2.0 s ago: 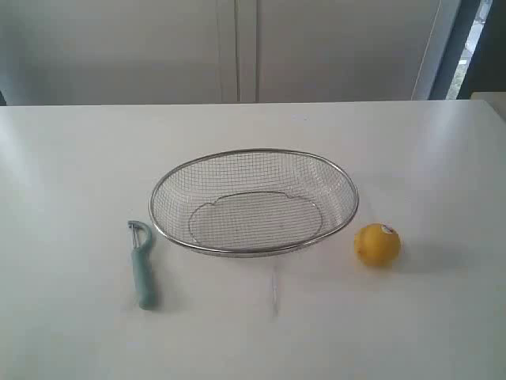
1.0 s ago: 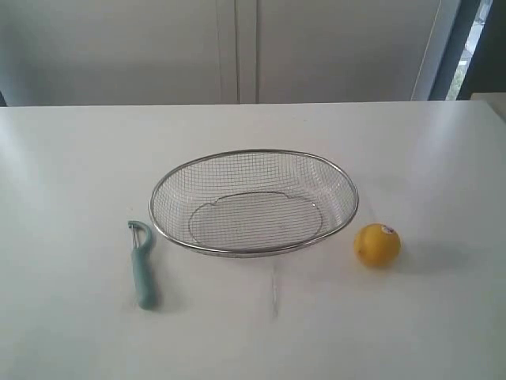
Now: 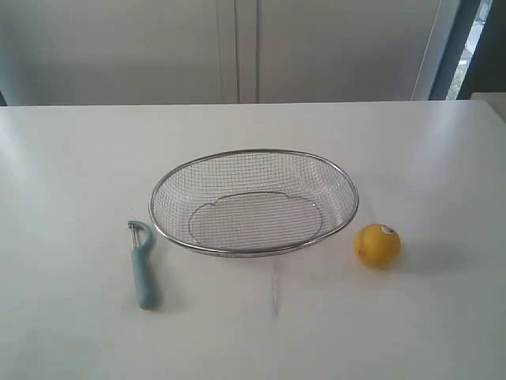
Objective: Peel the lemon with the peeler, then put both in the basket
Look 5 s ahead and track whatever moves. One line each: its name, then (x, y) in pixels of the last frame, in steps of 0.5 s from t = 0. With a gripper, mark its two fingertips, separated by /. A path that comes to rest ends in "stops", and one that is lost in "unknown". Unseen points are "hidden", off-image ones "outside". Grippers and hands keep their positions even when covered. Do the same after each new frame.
right gripper: outside outside outside (288, 207)/(300, 202) (184, 208)/(202, 197) (114, 225)/(146, 208) (96, 256)/(150, 232) (100, 270)/(156, 245) (104, 283)/(163, 257) (110, 293)/(167, 269) (123, 292)/(162, 274)

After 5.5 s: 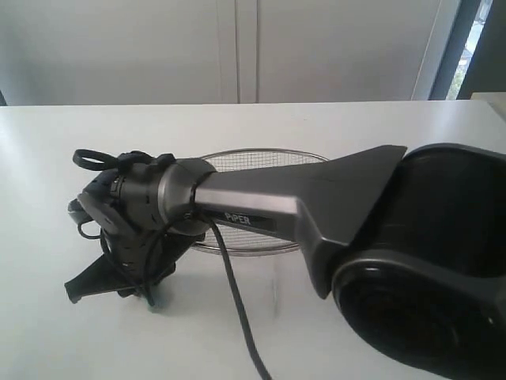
teal peeler: (145, 266) (218, 137) (384, 131) (473, 154) (485, 161) (481, 157) (475, 151) (472, 147) (473, 148) (477, 151) (485, 155)
right gripper: (136, 290)/(157, 279) (219, 160)/(238, 149) (385, 159)/(403, 141) (477, 176)/(488, 144) (489, 182)/(499, 153) (483, 178)/(494, 149) (473, 172)/(489, 145) (466, 168)/(486, 142) (467, 168)/(487, 143) (471, 171)/(491, 145) (479, 174)/(498, 148)

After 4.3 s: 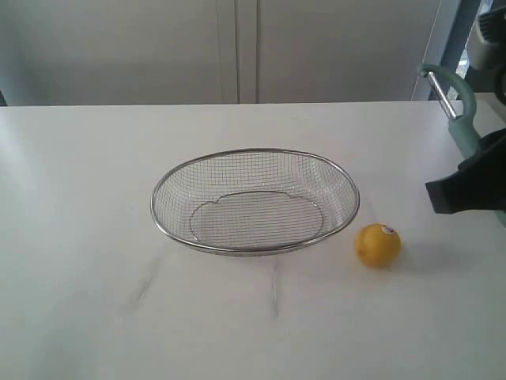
teal peeler: (474, 149) (481, 153) (497, 139) (504, 123) (504, 117) (504, 113) (504, 109) (504, 109) hidden hidden hidden
left gripper: outside outside outside (30, 161)/(35, 151) (86, 188)/(91, 179) (162, 211)/(166, 203) (206, 210)/(209, 202) (258, 218)/(261, 209) (333, 223)/(335, 214) (377, 229)/(380, 219) (375, 234)/(381, 224)

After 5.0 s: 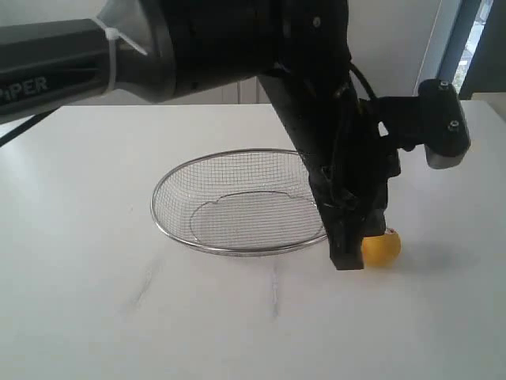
left gripper: (375, 234)/(381, 224) (378, 252)/(380, 231) (383, 267)/(380, 235) (391, 271)/(381, 232) (391, 279)/(380, 231) (391, 288)/(379, 230) (402, 263)/(384, 209) (410, 244)/(386, 195) (402, 266)/(382, 215) (394, 273)/(380, 221) (386, 279)/(378, 227)

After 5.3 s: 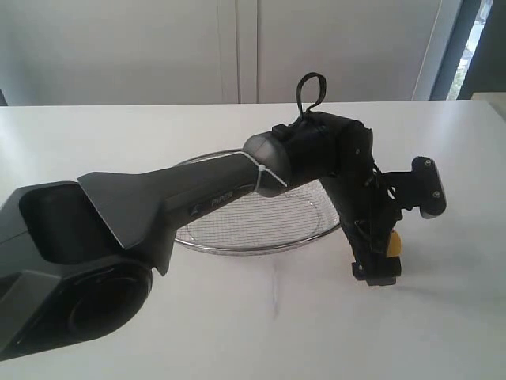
yellow lemon with sticker: (377, 245) (377, 245) (377, 245) (378, 246) (381, 250) (387, 249) (393, 247) (381, 221) (351, 165) (303, 116) (222, 94)
left gripper: (383, 282)/(376, 230) (383, 282)/(376, 230) (382, 285)/(376, 231) (380, 284)/(376, 233) (383, 272)/(379, 234) (390, 271)/(386, 232) (395, 270)/(391, 230) (383, 243)/(380, 203) (355, 187)/(351, 146) (306, 146)/(298, 99) (228, 132)/(214, 74)

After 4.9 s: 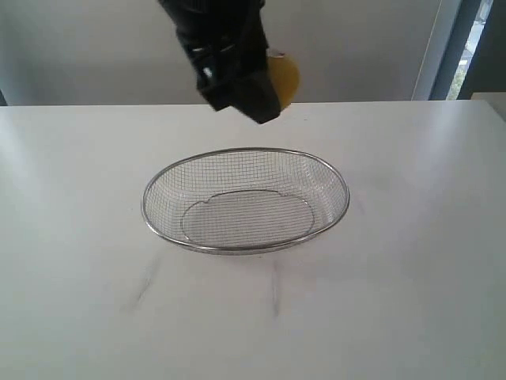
teal peeler: hidden hidden (316, 99) (287, 135) (248, 159) (212, 176) (195, 176) (186, 187) (186, 188) (186, 186) (181, 182)
yellow lemon with sticker: (267, 79) (96, 136) (96, 181) (117, 177) (121, 175) (122, 176) (126, 184) stops
left gripper: (270, 116)/(259, 63) (110, 176)/(89, 104) (120, 210)/(89, 156) (143, 205)/(107, 154) (148, 202)/(110, 153) (150, 201)/(110, 155) (152, 211)/(116, 164) stops
right gripper: outside outside (316, 133)/(338, 116) (289, 163)/(309, 149) (253, 188)/(271, 173) (219, 206)/(236, 190) (203, 207)/(220, 191) (194, 219)/(212, 202) (194, 220)/(211, 203) (194, 218)/(212, 201) (190, 215)/(207, 198)

